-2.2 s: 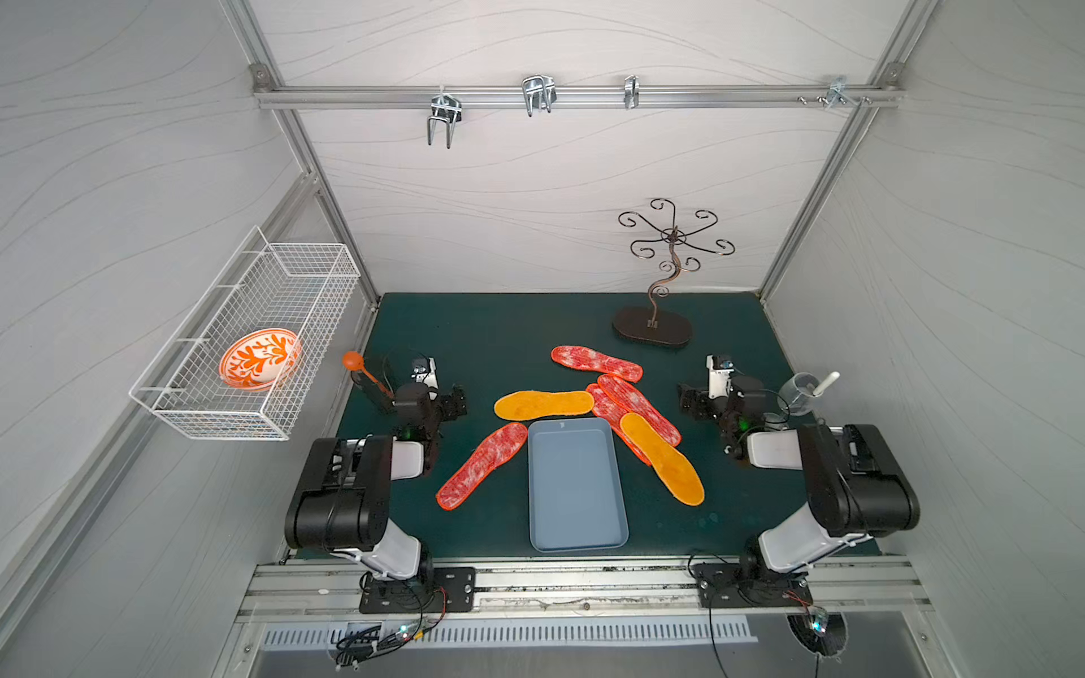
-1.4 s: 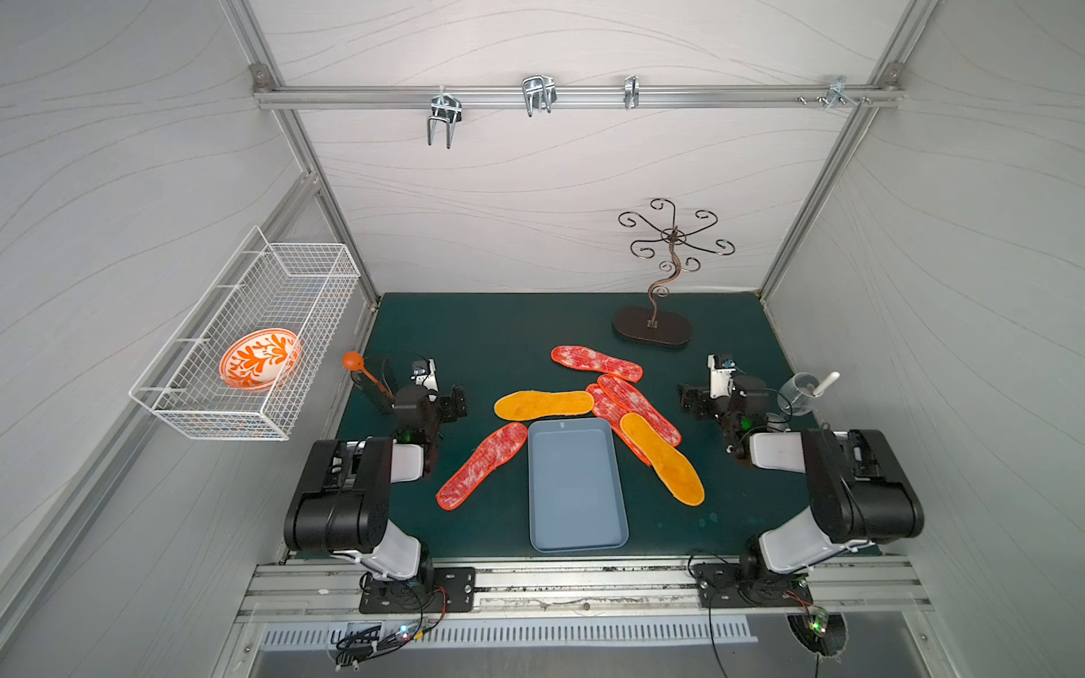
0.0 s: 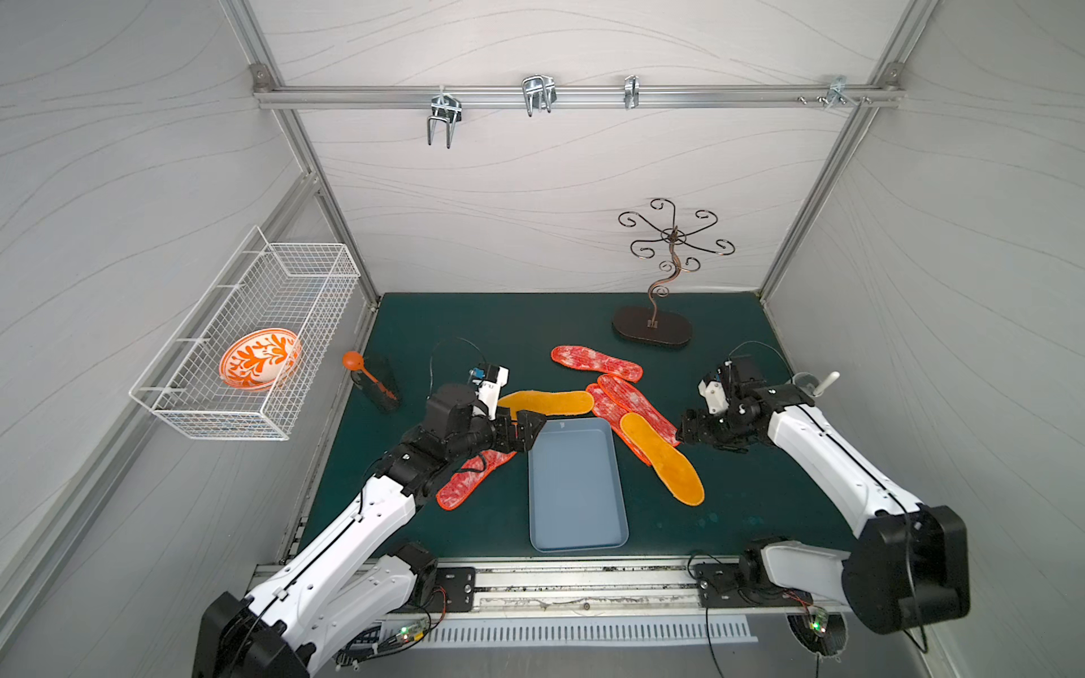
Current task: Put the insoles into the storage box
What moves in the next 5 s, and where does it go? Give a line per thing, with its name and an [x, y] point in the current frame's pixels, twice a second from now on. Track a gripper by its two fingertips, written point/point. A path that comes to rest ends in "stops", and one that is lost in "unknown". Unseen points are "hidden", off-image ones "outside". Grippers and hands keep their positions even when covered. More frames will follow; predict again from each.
yellow insole: [663, 459] [663, 459] [664, 459] [667, 458] [668, 432] [636, 408] [598, 402] [586, 405] [580, 389] [588, 340] [597, 326]
robot's left gripper: [510, 411]/[544, 417] [524, 419]/[559, 427] [525, 417]/[559, 427] [524, 415]/[558, 426] [528, 407]/[561, 427] [560, 369]/[582, 403] [580, 381]/[594, 400] [588, 393]/[589, 395] [578, 383]/[579, 384] [575, 350]/[577, 351] [583, 342]/[585, 343]
robot's right gripper: [677, 437]/[712, 442] [676, 458]/[701, 463] [674, 459]/[693, 463] [678, 460]/[680, 461] [687, 439]/[690, 439] [669, 396]/[671, 394] [629, 382]/[630, 380] [611, 379]/[611, 376] [603, 382]/[613, 356] [629, 344]/[650, 342] [612, 335]/[615, 344]

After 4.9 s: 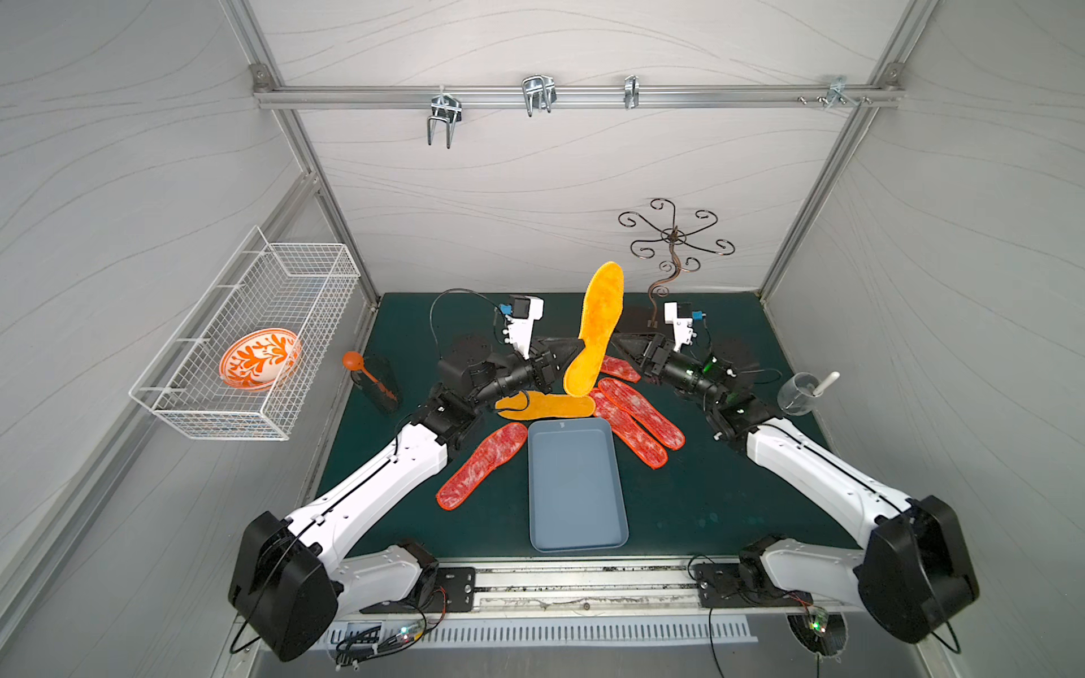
yellow insole: [595, 325] [601, 328] [595, 325] [595, 325] [589, 339] [570, 404] [556, 466] [554, 485] stops
robot's left gripper: [582, 342]/[583, 343] [584, 345]/[585, 346] [576, 335]/[577, 336] [580, 339]/[581, 340] [574, 345]/[582, 349] [507, 351]/[537, 356] [492, 395]/[524, 396] [487, 406]/[519, 405] [488, 408]/[520, 407] [486, 408]/[518, 408] [473, 415]/[501, 410]
robot's right gripper: [612, 337]/[617, 347] [608, 327]/[607, 332] [621, 341]/[620, 345] [611, 317]/[609, 321] [606, 325]/[606, 326] [576, 396]/[577, 397] [565, 456]/[566, 457] [562, 470]/[563, 470] [558, 461]/[570, 469] [576, 441]/[596, 450] [614, 407]/[644, 406]

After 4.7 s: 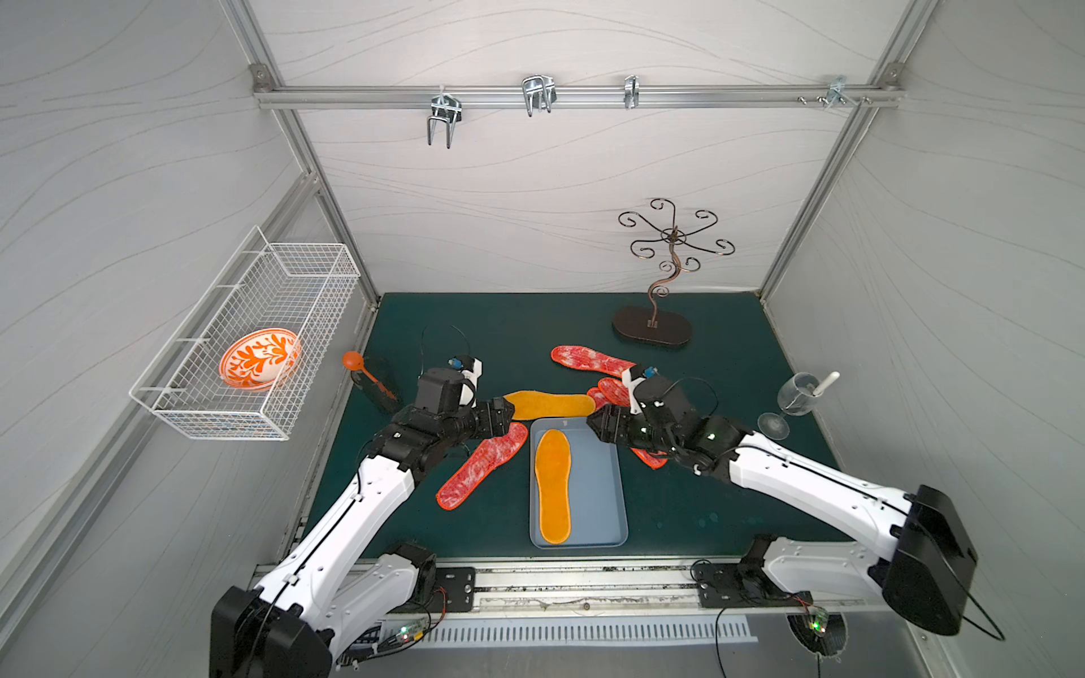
yellow insole: [542, 405] [542, 405] [544, 405] [544, 405] [545, 405] [548, 405] [549, 371] [555, 378] [559, 402] [561, 411] [570, 415]
robot's left gripper: [481, 410]/[513, 408] [476, 410]/[500, 405] [492, 402]/[510, 398] [495, 404]/[509, 401] [498, 404]/[507, 403] [505, 401]/[508, 401] [514, 358]/[516, 358] [524, 336]/[525, 337] [535, 360]/[536, 362] [537, 363]/[538, 365] [531, 353]/[546, 376]
robot's right gripper: [589, 419]/[614, 424] [623, 397]/[655, 394] [626, 399]/[659, 397] [624, 401]/[657, 400] [620, 399]/[653, 400] [616, 395]/[648, 396] [614, 384]/[642, 383] [598, 364]/[615, 349] [574, 397]/[582, 382] [573, 414]/[575, 410] [576, 417]/[576, 416]

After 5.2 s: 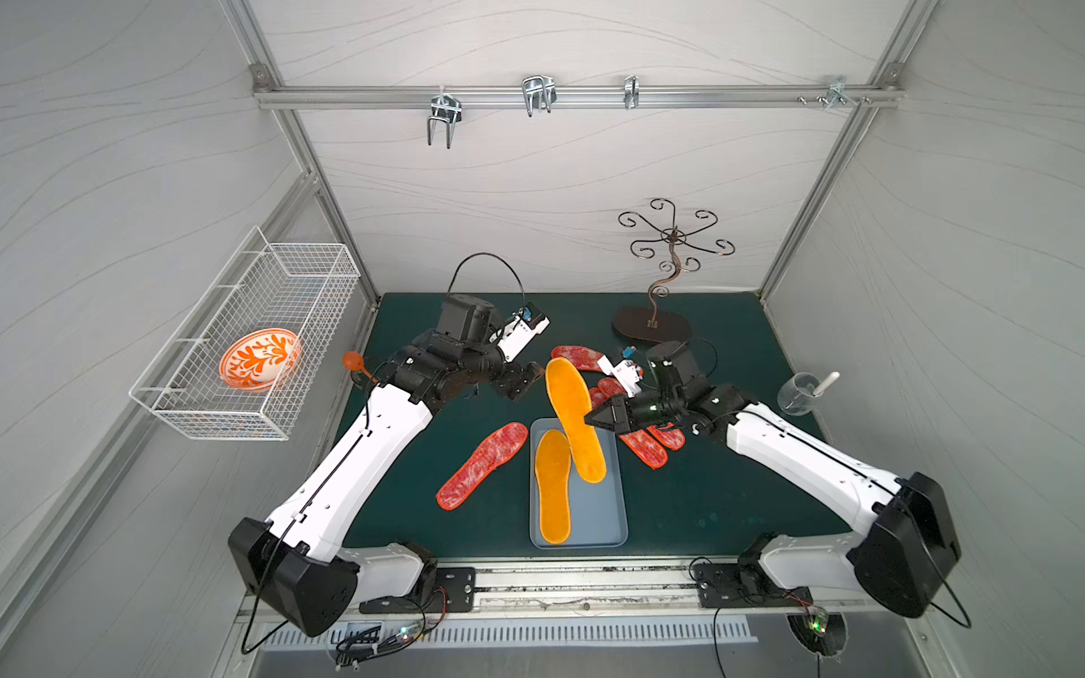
yellow insole: [575, 417] [588, 468] [592, 481] stops
robot's left gripper: [518, 344]/[543, 373] [501, 368]/[532, 388] [493, 383]/[524, 399] [493, 385]/[524, 401] [493, 387]/[524, 402] [491, 387]/[523, 401] [480, 393]/[513, 407] [461, 407]/[497, 420] [445, 422]/[483, 429] [460, 440]/[489, 441] [468, 452]/[487, 452]
robot's right gripper: [585, 420]/[586, 420] [597, 466]/[598, 467] [598, 480]/[599, 481] [599, 482]/[601, 482] [600, 481]/[607, 482] [599, 476]/[613, 478] [603, 448]/[623, 448] [638, 406]/[676, 402] [669, 400]/[709, 398] [672, 407]/[713, 404] [671, 413]/[711, 409]

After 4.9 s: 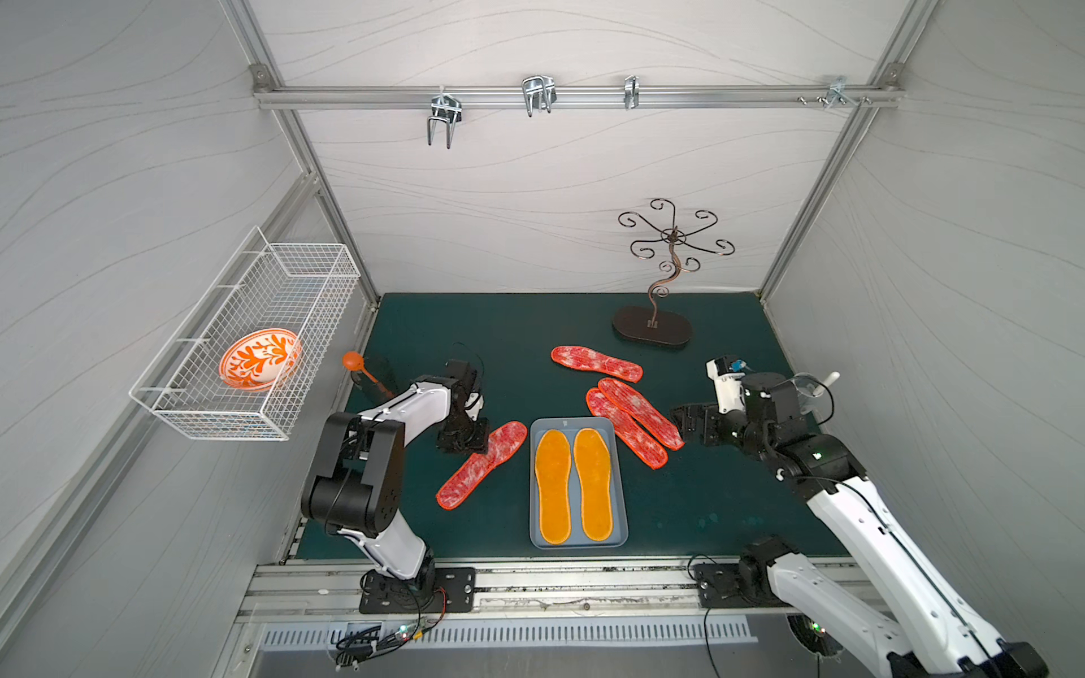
red patterned insole: [483, 464] [481, 463] [485, 456] [512, 419] [546, 410] [552, 409] [557, 423] [561, 455] [554, 472] [554, 483] [554, 484]
robot's left gripper: [467, 452]/[488, 452] [477, 452]/[488, 453] [482, 444]/[484, 444] [495, 397]/[497, 396] [536, 403]/[538, 402] [543, 402]/[545, 401] [535, 415]/[546, 411] [500, 419]/[519, 413] [490, 424]/[514, 416] stops
robot's right gripper: [671, 412]/[711, 408] [670, 413]/[710, 410] [665, 412]/[703, 410] [622, 409]/[647, 416] [567, 414]/[580, 417] [560, 408]/[563, 410] [563, 416]/[564, 417] [567, 454]/[567, 454] [561, 467]/[562, 468] [563, 478]/[564, 479] [562, 480]/[563, 481]

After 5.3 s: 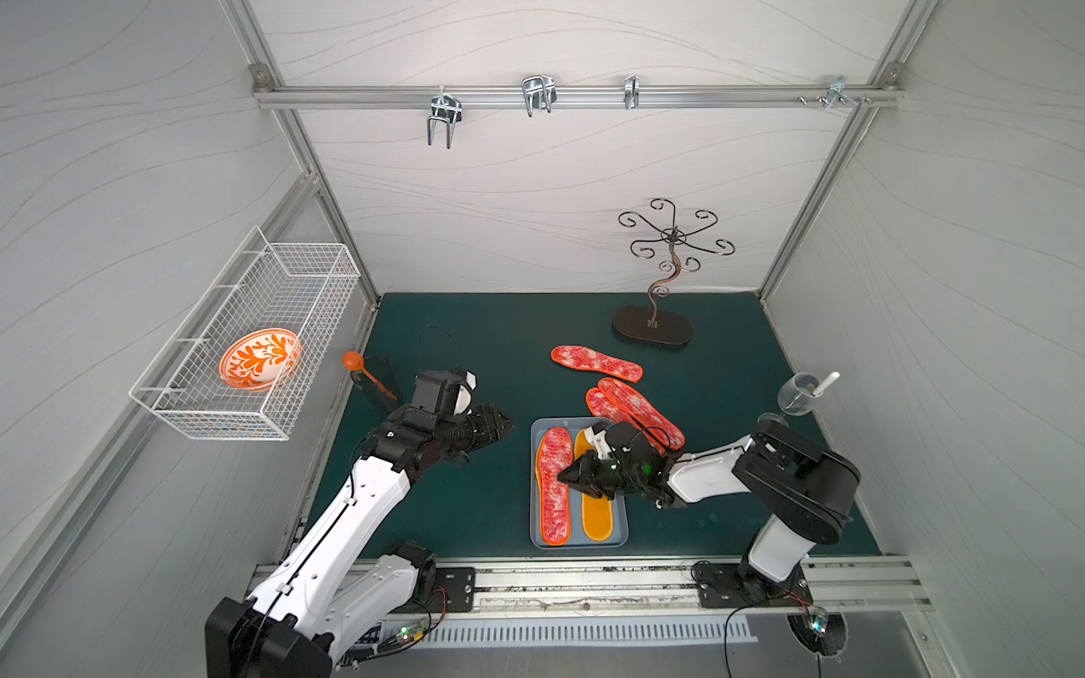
robot's left gripper: [489, 431]/[512, 421] [490, 434]/[513, 425] [491, 434]/[513, 424] [491, 434]/[513, 425] [492, 435]/[514, 425] [494, 433]/[516, 424] [501, 427]/[526, 420] [502, 422]/[530, 416] stops
robot's right gripper: [558, 478]/[564, 482] [556, 464]/[573, 473] [561, 459]/[579, 467] [554, 447]/[572, 455] [553, 448]/[571, 456] [588, 432]/[608, 436] [646, 416]/[668, 414] [644, 408]/[664, 404] [642, 397]/[657, 394] [640, 401]/[651, 399] [643, 400]/[644, 400]

